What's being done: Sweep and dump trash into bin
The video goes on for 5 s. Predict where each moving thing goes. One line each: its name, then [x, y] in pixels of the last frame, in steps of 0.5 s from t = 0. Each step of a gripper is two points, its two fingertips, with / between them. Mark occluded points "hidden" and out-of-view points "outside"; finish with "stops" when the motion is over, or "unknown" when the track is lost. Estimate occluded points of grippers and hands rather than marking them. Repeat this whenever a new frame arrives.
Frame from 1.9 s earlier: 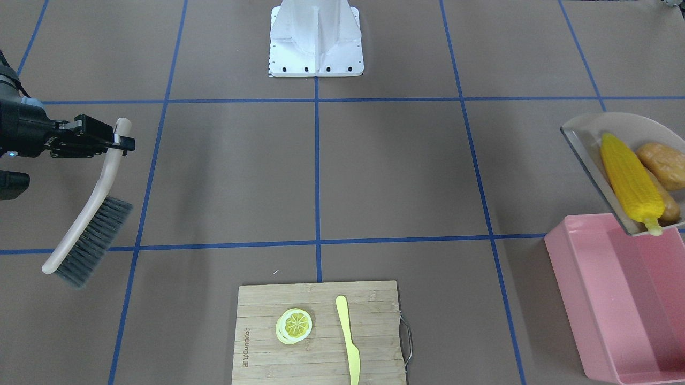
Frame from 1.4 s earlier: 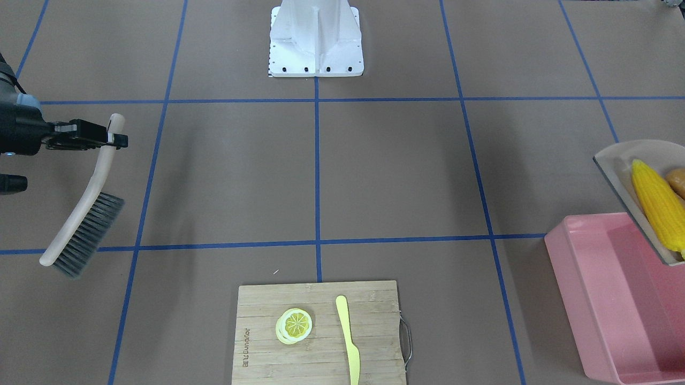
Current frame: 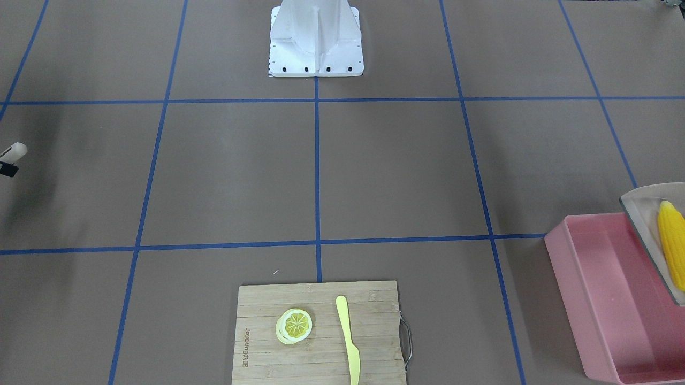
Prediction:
white hand brush with dark bristles: [9, 156] [7, 156] [5, 156] [3, 156] [7, 169] [8, 180] [7, 173] [6, 164] [4, 162] [4, 166] [4, 170]
white dustpan: [680, 244] [674, 251] [669, 258] [664, 265] [662, 260] [667, 257] [676, 243] [681, 233] hidden hidden hidden
yellow corn cob: [674, 244] [647, 253] [620, 262] [593, 272] [590, 282] [587, 287] stops
brown potato: hidden hidden hidden [669, 264] [628, 267] [603, 267] [607, 269] stops
tan ginger root: hidden hidden hidden [645, 283] [622, 299] [607, 309] stops
robot's right gripper: [18, 172]/[14, 168] [64, 143]/[59, 136] [50, 117]/[40, 115] [19, 104]/[8, 108] [17, 108]/[6, 110] [38, 126]/[27, 124] [30, 117]/[19, 117] [15, 97]/[4, 99] [11, 99]/outside [12, 107]/[1, 108] [14, 111]/[3, 112]

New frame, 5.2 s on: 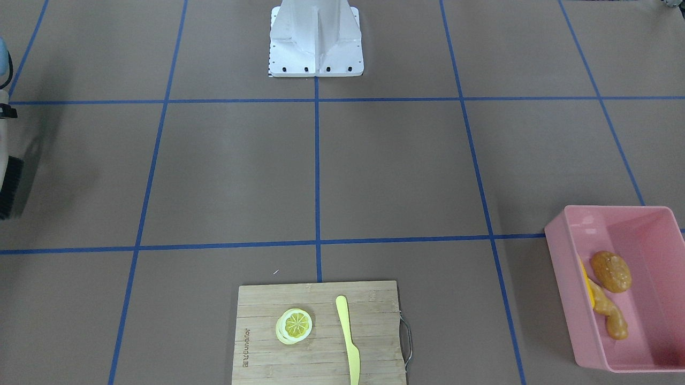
white dustpan: hidden hidden hidden [454, 157] [441, 152] [427, 147] [415, 144] [408, 143] [402, 141] stops
robot's left gripper: outside outside [603, 154]/[593, 140] [517, 152]/[513, 138] [475, 143]/[475, 130] [479, 141]/[477, 129] [476, 142]/[473, 130] [464, 143]/[462, 132] [457, 141]/[455, 131] [454, 141]/[452, 130] [453, 144]/[450, 126]
robot's right gripper: [16, 113]/[5, 114] [20, 116]/[9, 117] [23, 120]/[13, 121] [25, 122]/[14, 123] [31, 121]/[4, 124] [38, 129]/outside [18, 132]/outside outside outside outside outside

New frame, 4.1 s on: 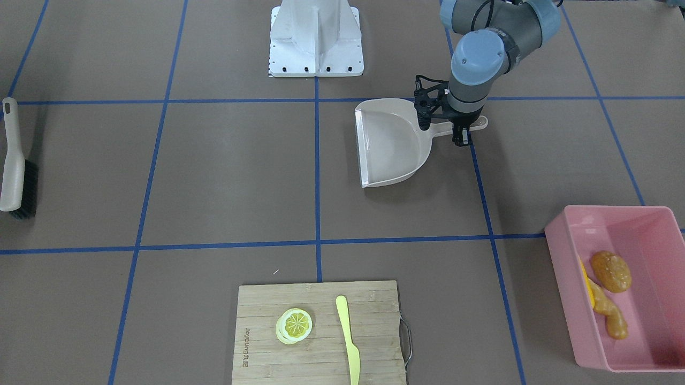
robot's left gripper: [456, 141]/[454, 130] [453, 141]/[451, 130] [453, 145]/[450, 124] [454, 147]/[449, 115] [477, 140]/[469, 107] [569, 155]/[542, 122] outside/[654, 131] outside outside outside outside

